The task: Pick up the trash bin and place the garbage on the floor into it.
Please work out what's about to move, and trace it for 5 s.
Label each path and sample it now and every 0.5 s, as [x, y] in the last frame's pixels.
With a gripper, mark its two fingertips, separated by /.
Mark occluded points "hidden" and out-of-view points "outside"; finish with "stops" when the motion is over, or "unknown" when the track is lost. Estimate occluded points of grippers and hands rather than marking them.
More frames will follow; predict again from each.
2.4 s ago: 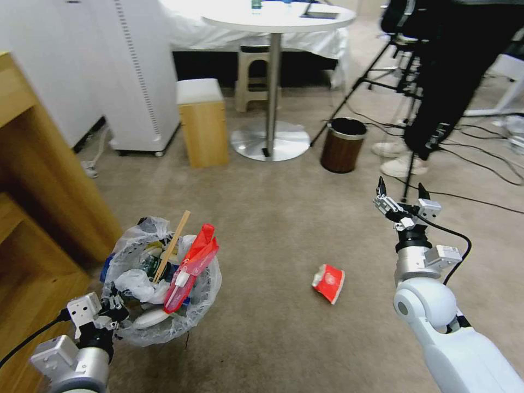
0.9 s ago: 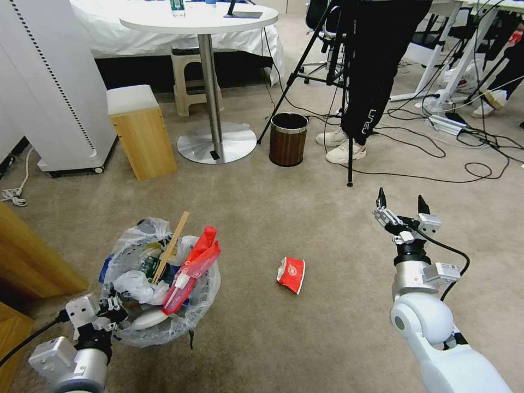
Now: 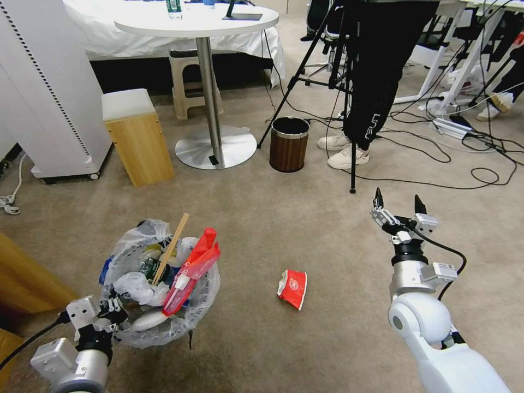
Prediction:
crushed red paper cup: [293, 288] [293, 297] [293, 300] [294, 303] [294, 305] [294, 305] [294, 305] [293, 305] [296, 304] [304, 266] [264, 224]
robot's left gripper: [117, 287]/[118, 287] [118, 288]/[118, 288] [120, 287]/[120, 286] [122, 290]/[122, 290] [120, 294]/[120, 294] [120, 298]/[121, 298] [121, 297]/[121, 297] [121, 297]/[121, 297] [124, 298]/[124, 298] stops
robot's right gripper: [417, 196]/[379, 189] [416, 198]/[378, 189] [417, 200]/[380, 191] [370, 224]/[345, 208] [326, 255]/[305, 237] [293, 291]/[271, 276] [291, 307]/[268, 293] [293, 310]/[280, 303] [290, 306]/[290, 306] [300, 273]/[300, 273] [268, 228]/[267, 228]

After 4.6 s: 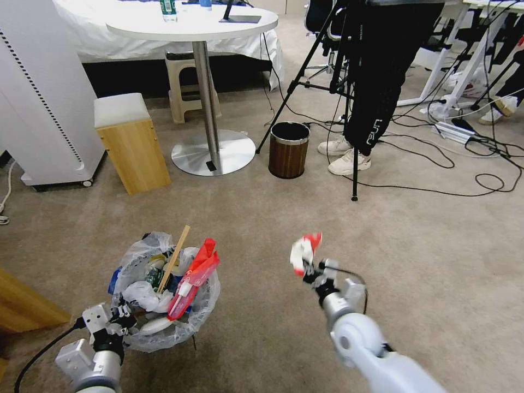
crushed red paper cup: [305, 254] [254, 216] [224, 223] [199, 230] [190, 233] [182, 242] [170, 264] [164, 277] [165, 281] stops
robot's right gripper: [304, 258]/[303, 258] [251, 225]/[251, 225] [223, 230]/[223, 230] [203, 240]/[203, 240] [190, 247]/[190, 247] [187, 252]/[187, 252] [171, 277]/[171, 277] [168, 293]/[168, 293] [171, 291]/[168, 294] [176, 280]/[155, 299] [182, 262]/[148, 290]

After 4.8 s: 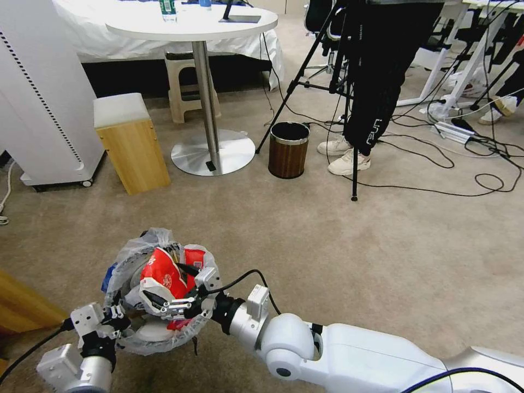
trash bin with plastic liner: [161, 293] [162, 297] [159, 297] [153, 300] [151, 301] stops
crushed red paper cup: [164, 282] [162, 284] [157, 282] [150, 283] [148, 284] stops
robot's left gripper: [120, 294]/[120, 294] [123, 296]/[123, 296] [122, 295]/[122, 295] [119, 301]/[119, 301] [115, 306]/[115, 306] [107, 295]/[124, 287] [85, 274]/[123, 262] [92, 250]/[134, 241] [94, 250]/[139, 243] [104, 241]/[145, 237] [110, 244]/[148, 241]
robot's right gripper: [179, 265]/[146, 293] [199, 242]/[165, 267] [261, 190]/[228, 204] [297, 176]/[265, 184] [300, 178]/[268, 186] [300, 181]/[268, 190] [323, 172]/[290, 176] [422, 134]/[380, 131] [511, 151]/[454, 145] [522, 204]/[466, 189] [485, 235]/[437, 219]

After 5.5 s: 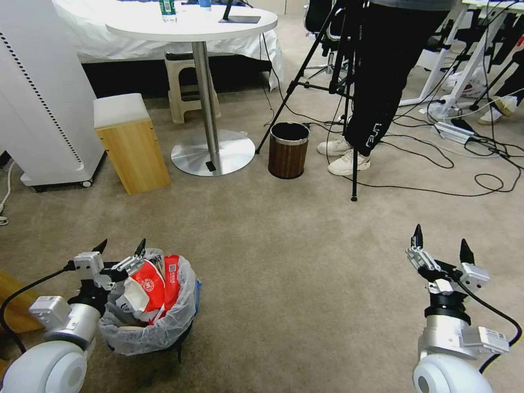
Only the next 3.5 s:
trash bin with plastic liner: [147, 302] [147, 302] [147, 302] [147, 302] [147, 302] [147, 302] [150, 302] [166, 303]
crushed red paper cup: [145, 286] [145, 286] [145, 286] [145, 286] [145, 286] [145, 286] [148, 286] [164, 286]

